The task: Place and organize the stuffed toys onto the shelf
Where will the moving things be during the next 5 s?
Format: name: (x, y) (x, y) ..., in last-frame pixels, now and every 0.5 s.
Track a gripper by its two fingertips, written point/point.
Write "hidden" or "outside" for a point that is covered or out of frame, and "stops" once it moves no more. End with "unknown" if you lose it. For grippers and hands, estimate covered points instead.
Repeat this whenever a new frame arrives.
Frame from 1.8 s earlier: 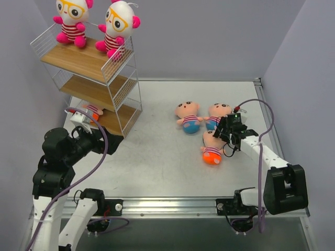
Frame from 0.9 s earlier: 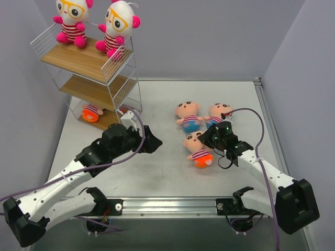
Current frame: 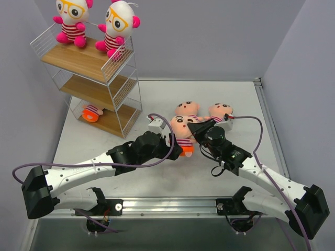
plush doll with orange shorts: (183, 134) (180, 133) (175, 134) (172, 140) (173, 141) (176, 139) (172, 135) (168, 135) (141, 144) (114, 150) (104, 135)
robot's left gripper: (167, 146)/(182, 149) (177, 147)/(177, 147) (169, 147)/(169, 147) (163, 152)/(163, 152) (164, 155)/(164, 155) (153, 142)/(167, 148) (154, 143)/(165, 142) (156, 142)/(156, 142) (132, 149)/(132, 149) (104, 157)/(104, 157) (95, 143)/(95, 143)
robot's right gripper: (189, 125)/(189, 126) (185, 123)/(186, 124) (184, 121)/(196, 127) (180, 127)/(194, 124) (177, 134)/(184, 130) (183, 132)/(183, 132) (180, 129)/(181, 129) (178, 128)/(179, 128) (172, 128)/(183, 130) (173, 128)/(184, 130) (175, 128)/(186, 128)

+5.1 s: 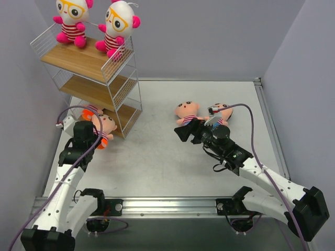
plush doll with orange shorts: (103, 130) (111, 124) (118, 119) (122, 117) stops
robot's left gripper: (95, 138)/(95, 138) (103, 133)/(103, 133) (109, 125)/(109, 125) (113, 123)/(113, 123) (114, 123)/(114, 122) (110, 124)/(113, 121) (107, 127)/(112, 122) (95, 137)/(105, 124) (88, 142)/(103, 132) (97, 140)/(114, 136) (109, 142)/(125, 140)
robot's right gripper: (176, 129)/(187, 129) (176, 131)/(187, 128) (176, 133)/(187, 129) (176, 132)/(187, 129) (176, 132)/(187, 129) (175, 132)/(187, 129) (175, 132)/(187, 129) (178, 125)/(192, 123) (186, 106)/(201, 106) (187, 107)/(200, 104) (182, 112)/(189, 110)

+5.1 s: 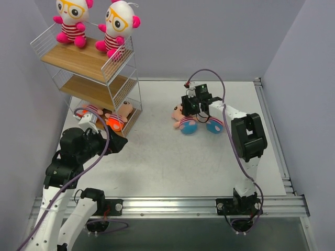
plush doll with blue shorts: (186, 118) (174, 132) (167, 129) (166, 126) (164, 127) (160, 129) (139, 131) (111, 129) (86, 119) (76, 99) (74, 90)
robot's left gripper: (111, 142)/(127, 140) (125, 143)/(141, 140) (140, 145)/(156, 142) (147, 143)/(163, 140) (151, 139)/(165, 135) (153, 137)/(153, 137) (129, 141)/(129, 141) (100, 142)/(100, 142) (80, 132)/(80, 132) (71, 113)/(72, 112) (69, 102)/(70, 102)
robot's right gripper: (182, 113)/(187, 111) (175, 125)/(176, 125) (172, 124)/(174, 125) (171, 121)/(172, 122) (170, 122)/(170, 123) (166, 125)/(168, 127) (166, 126)/(178, 131) (168, 127)/(182, 132) (168, 127)/(182, 132) (168, 128)/(182, 132) (169, 127)/(184, 129)

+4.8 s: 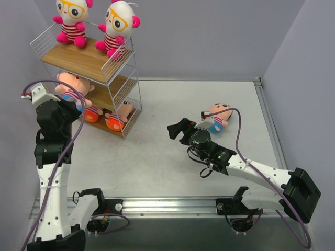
plush doll with blue shorts: (74, 90) (73, 88) (76, 81) (79, 77) (80, 75) stops
plush doll with blue shorts: (218, 117) (218, 117) (218, 117) (218, 117) (218, 117) (218, 117) (218, 117) (218, 117) (218, 117) (218, 117) (209, 120)
robot's left gripper: (72, 104)/(72, 104) (66, 101)/(67, 100) (68, 90)/(68, 90) (69, 85)/(70, 84) (69, 85)/(72, 81) (65, 88)/(71, 80) (62, 95)/(71, 83) (63, 119)/(75, 105) (79, 129)/(98, 121) (94, 136)/(113, 134) (108, 139)/(124, 138)
robot's right gripper: (169, 127)/(183, 130) (171, 128)/(185, 129) (172, 130)/(187, 127) (172, 131)/(187, 127) (172, 131)/(187, 127) (171, 130)/(187, 126) (170, 129)/(186, 125) (172, 118)/(190, 115) (209, 99)/(226, 101) (220, 100)/(235, 99) (213, 111)/(225, 112)

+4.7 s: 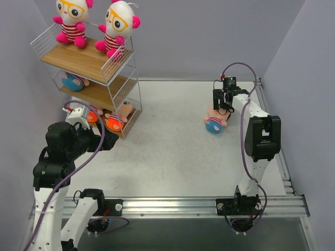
plush doll with blue shorts: (217, 118) (202, 122) (187, 127) (175, 129) (170, 128) (165, 130) (155, 133) (131, 129) (101, 124) (81, 107) (87, 96)
robot's left gripper: (100, 138)/(118, 137) (120, 142)/(135, 141) (139, 144)/(154, 142) (148, 145)/(163, 141) (150, 144)/(165, 138) (154, 142)/(162, 139) (146, 144)/(149, 143) (120, 140)/(124, 139) (91, 137)/(95, 136) (72, 125)/(76, 123) (78, 110)/(82, 109)
robot's right gripper: (218, 107)/(232, 107) (210, 114)/(215, 114) (191, 123)/(192, 123) (180, 120)/(182, 121) (178, 120)/(179, 121) (174, 122)/(175, 123) (167, 122)/(176, 129) (168, 121)/(181, 129) (169, 122)/(182, 129) (167, 123)/(181, 130) (165, 124)/(179, 130)

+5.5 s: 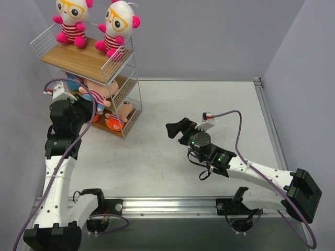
plush doll with blue shorts: (99, 94) (110, 89) (114, 86) stops
robot's left gripper: (93, 105)/(95, 103) (101, 98)/(103, 97) (105, 94)/(107, 93) (105, 95)/(110, 92) (99, 99)/(108, 92) (102, 100)/(110, 94) (104, 98)/(113, 92) (100, 102)/(112, 93) (92, 114)/(106, 104) (60, 123)/(81, 113) (24, 155)/(50, 145)
robot's right gripper: (168, 125)/(181, 129) (167, 125)/(181, 129) (167, 125)/(181, 129) (166, 126)/(180, 129) (166, 126)/(180, 129) (166, 126)/(180, 129) (166, 126)/(180, 129) (166, 126)/(180, 129) (167, 126)/(182, 128) (187, 114)/(207, 117) (234, 114)/(257, 120)

